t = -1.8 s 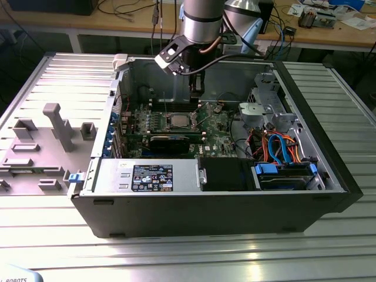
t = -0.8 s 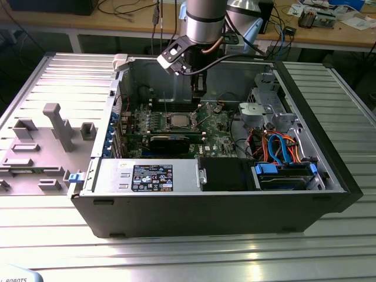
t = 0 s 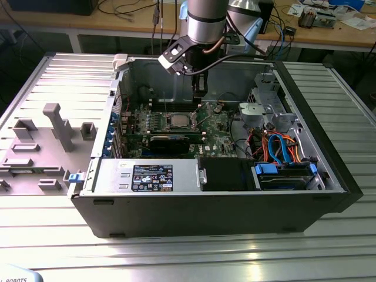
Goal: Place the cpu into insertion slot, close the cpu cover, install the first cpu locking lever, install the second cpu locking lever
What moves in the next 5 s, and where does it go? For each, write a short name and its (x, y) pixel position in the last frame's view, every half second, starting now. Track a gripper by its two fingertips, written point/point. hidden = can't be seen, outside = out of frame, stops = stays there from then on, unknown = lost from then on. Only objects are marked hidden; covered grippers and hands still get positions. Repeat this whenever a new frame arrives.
gripper: (196, 102)/(196, 102) (196, 102)/(196, 102) (197, 102)/(196, 102) (199, 102)/(199, 102) (204, 103)/(204, 103) (212, 103)/(212, 103) (216, 104)/(216, 104) (218, 105)/(218, 105) (218, 108)/(218, 108) (215, 109)/(215, 109) (215, 109)/(215, 109)

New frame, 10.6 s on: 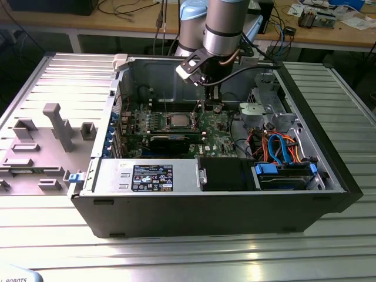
gripper: (208, 109)/(208, 109) (208, 109)/(208, 109) (208, 109)/(208, 109) (207, 109)/(207, 109) (206, 109)/(206, 109) (205, 109)/(205, 109) (203, 109)/(203, 109) (202, 109)/(202, 109) stops

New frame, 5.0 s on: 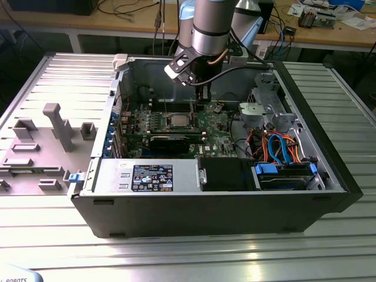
metal CPU socket cover: (192, 112) (184, 118) (180, 120) stops
thin metal CPU locking lever: (192, 115) (192, 115) (192, 115) (191, 115) (191, 115) (191, 115) (190, 116) (189, 116) (187, 117) (184, 119) (182, 121)
gripper: (199, 109)/(199, 109) (198, 109)/(198, 109) (197, 110)/(197, 109) (195, 110)/(195, 110) (195, 110)/(194, 110) (194, 110)/(194, 110) (193, 110)/(193, 110) (191, 110)/(191, 110) (187, 111)/(187, 111) (181, 112)/(181, 112) (175, 115)/(175, 115)

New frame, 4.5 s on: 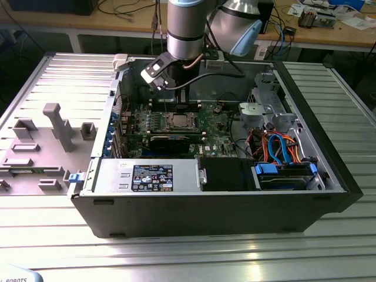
thin metal CPU locking lever: (184, 119) (182, 121) (180, 123) stops
gripper: (181, 112)/(181, 112) (175, 115)/(175, 115) (173, 117)/(173, 117) (171, 120)/(171, 120) (171, 121)/(171, 121) (171, 120)/(171, 120) (175, 120)/(175, 120) (180, 120)/(180, 120) stops

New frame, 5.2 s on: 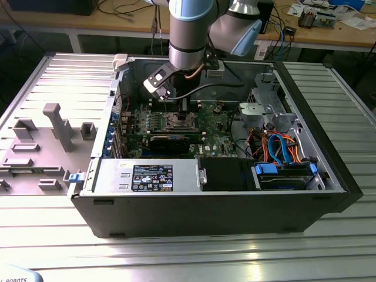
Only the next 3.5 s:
gripper: (182, 119)/(182, 119) (182, 117)/(182, 117) (182, 116)/(182, 116) (182, 114)/(182, 114) (182, 111)/(182, 111) (182, 108)/(182, 108) stops

